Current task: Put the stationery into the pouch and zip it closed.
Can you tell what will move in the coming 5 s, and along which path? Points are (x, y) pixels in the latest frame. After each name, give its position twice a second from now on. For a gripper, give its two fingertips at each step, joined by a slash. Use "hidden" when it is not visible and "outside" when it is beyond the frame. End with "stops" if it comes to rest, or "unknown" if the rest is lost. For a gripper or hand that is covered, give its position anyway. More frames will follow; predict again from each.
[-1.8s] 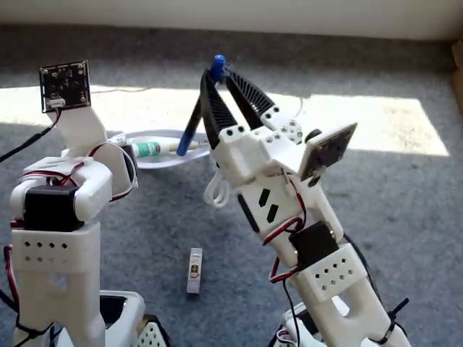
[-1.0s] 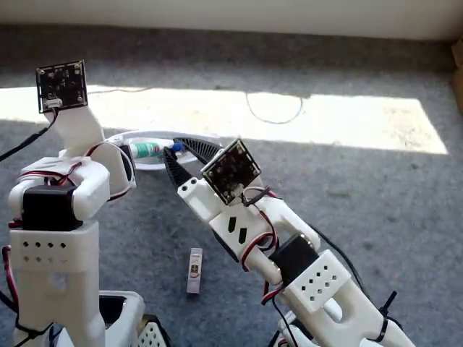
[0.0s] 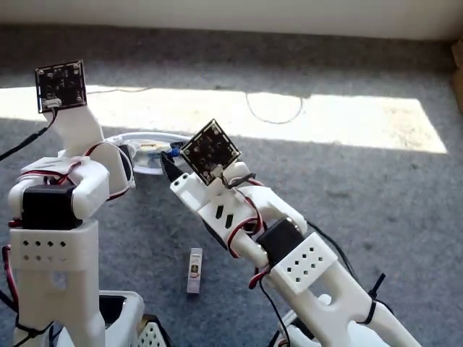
translucent white zipper pouch: (161, 153) (161, 151) (150, 149) (130, 147) (117, 147) (109, 148) stops
blue and black marker: (170, 153) (169, 151) (159, 149) (141, 148) (127, 149) (118, 149) stops
green and white glue stick: (134, 151) (133, 151) (125, 151) (108, 153) (95, 156) (87, 158) stops
left gripper: (119, 146)/(126, 147) (119, 146)/(126, 147) (108, 145)/(115, 146) (86, 145)/(93, 144) (73, 147)/(80, 146) (65, 148)/(72, 147) (66, 149)/(73, 147) (66, 149)/(73, 147) stops
right gripper: (161, 152)/(171, 144) (166, 150)/(187, 133) (172, 150)/(199, 127) (179, 163)/(206, 141) (182, 194)/(210, 179) (183, 221)/(211, 211) (181, 244)/(209, 236) (179, 266)/(208, 260) (180, 269)/(207, 264) (184, 271)/(206, 267) (186, 269)/(202, 266)

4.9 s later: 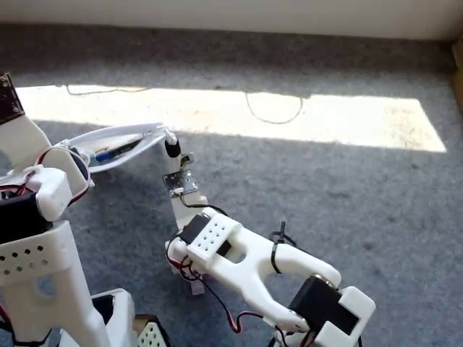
translucent white zipper pouch: (111, 150) (114, 149) (122, 149) (154, 149) (174, 152) (179, 154) stops
blue and black marker: (119, 150) (122, 150) (128, 149) (156, 148) (177, 151) (182, 153) stops
small lilac rectangular case: (195, 272) hidden hidden (192, 221) (188, 189) (176, 163) (182, 146) (184, 141) (179, 145) (169, 153) (169, 153)
left gripper: (68, 151)/(75, 150) (71, 150)/(78, 149) (79, 149)/(87, 149) (111, 148)/(118, 148) (131, 148)/(138, 149) (135, 149)/(142, 150) stops
right gripper: (187, 272)/(203, 270) (183, 255)/(198, 252) (178, 237)/(194, 232) (183, 207)/(201, 201) (181, 169)/(200, 162) (169, 150)/(186, 139) (173, 136)/(188, 126) (174, 133)/(189, 123) (176, 139)/(194, 126) (194, 153)/(217, 135) (221, 158)/(245, 143)

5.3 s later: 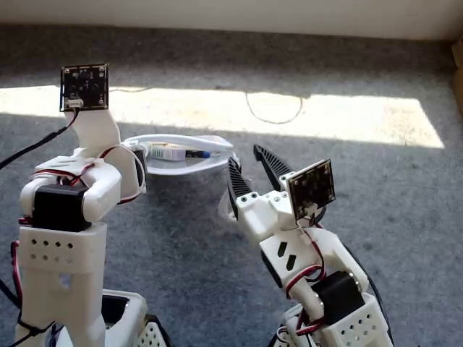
translucent white zipper pouch: (178, 155) (178, 155) (178, 154) (178, 154) (178, 154) (177, 152) (176, 151) (177, 155) (179, 157) (188, 152) (212, 141)
blue and black marker: (181, 153) (181, 153) (181, 153) (181, 153) (181, 153) (181, 151) (181, 150) (181, 153) (184, 157) (198, 162) (221, 154)
left gripper: (135, 149)/(142, 150) (135, 149)/(142, 150) (135, 149)/(142, 150) (135, 149)/(142, 150) (135, 149)/(142, 150) (134, 149)/(141, 150) (133, 149)/(140, 150) (134, 149)/(141, 150) (135, 147)/(144, 149) (150, 136)/(178, 142) (190, 131)/(236, 146)
right gripper: (231, 157)/(255, 145) (224, 171)/(248, 160) (227, 166)/(251, 156) (229, 162)/(253, 153) (227, 165)/(251, 155) (225, 160)/(249, 150) (224, 154)/(246, 143) (223, 168)/(238, 160) (219, 187)/(234, 180) (219, 211)/(232, 204) (226, 221)/(242, 212)

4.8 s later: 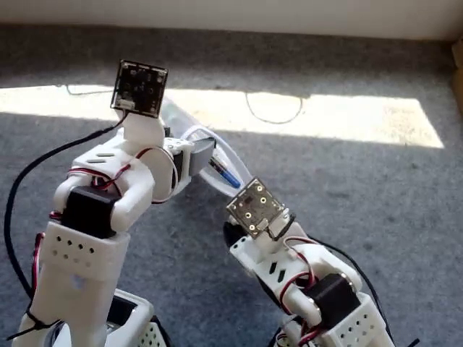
translucent white zipper pouch: (199, 146) (231, 134) (258, 153) (281, 169) (284, 164) (285, 158) (285, 154) (284, 150) (285, 147) (285, 146) (278, 148)
blue and black marker: (214, 163) (231, 141) (250, 150) (266, 158) (269, 153) (270, 148) (270, 145) (270, 143) (270, 141) (269, 143) (260, 147)
small lilac rectangular case: hidden hidden hidden (276, 158) (279, 153) (283, 147) (283, 144) (282, 140) (282, 137) (282, 136) (271, 140)
green and white glue stick: (172, 118) hidden hidden (295, 150) (299, 146) (302, 140) (301, 135) (300, 131) (299, 128) (297, 127) (287, 133)
left gripper: (169, 129)/(216, 140) (221, 134)/(266, 157) (218, 141)/(262, 165) (211, 155)/(253, 181) (202, 171)/(240, 206) (221, 168)/(250, 210) (236, 168)/(255, 197) (251, 168)/(259, 184) (261, 167)/(263, 175) (264, 164)/(265, 171) (259, 167)/(260, 174)
right gripper: (225, 223)/(238, 216) (229, 218)/(247, 207) (235, 214)/(253, 204) (243, 208)/(260, 200) (252, 203)/(270, 196) (261, 196)/(278, 189) (264, 194)/(280, 187) (267, 191)/(282, 184) (274, 183)/(290, 178) (289, 166)/(307, 165) (296, 160)/(314, 159)

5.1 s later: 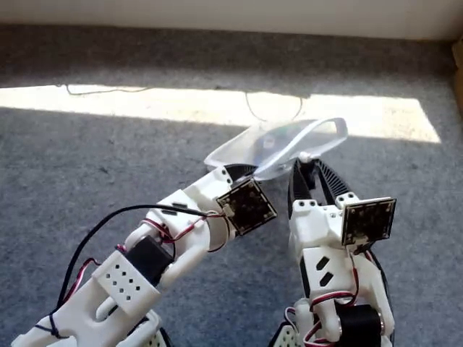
translucent white zipper pouch: (276, 148) (271, 152) (271, 152) (269, 150) (261, 153) (238, 142) (224, 133) (210, 128) (203, 122) (223, 151) (245, 188)
left gripper: (258, 168)/(258, 175) (252, 170)/(254, 176) (250, 168)/(252, 174) (245, 164)/(247, 170) (232, 164)/(235, 171) (202, 156)/(209, 160) (185, 147)/(193, 150) (172, 140)/(180, 142) (171, 136)/(177, 141) (190, 145)/(207, 158) (191, 150)/(219, 169)
right gripper: (297, 160)/(315, 158) (315, 153)/(333, 152) (321, 149)/(339, 150) (324, 147)/(341, 148) (328, 146)/(344, 147) (345, 145)/(355, 146) (358, 145)/(362, 146) (357, 146)/(361, 146) (351, 147)/(354, 147) (351, 147)/(354, 147) (347, 147)/(351, 147)

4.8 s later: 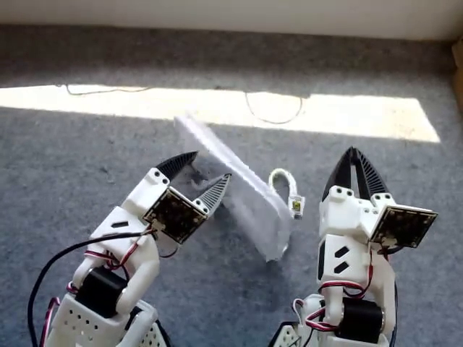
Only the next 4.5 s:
translucent white zipper pouch: (241, 188) (250, 188) (259, 189) (265, 189) stops
left gripper: (198, 151)/(231, 173) (179, 148)/(201, 162) (160, 145)/(171, 151) (143, 159)/(146, 160) (139, 191)/(143, 192) (142, 208)/(146, 210) (143, 210)/(148, 212) (143, 217)/(148, 219) stops
right gripper: (351, 147)/(354, 147) (341, 146)/(345, 146) (332, 146)/(336, 146) (320, 160)/(324, 160) (310, 197)/(314, 197) (303, 227)/(308, 226) (300, 240)/(304, 239) stops

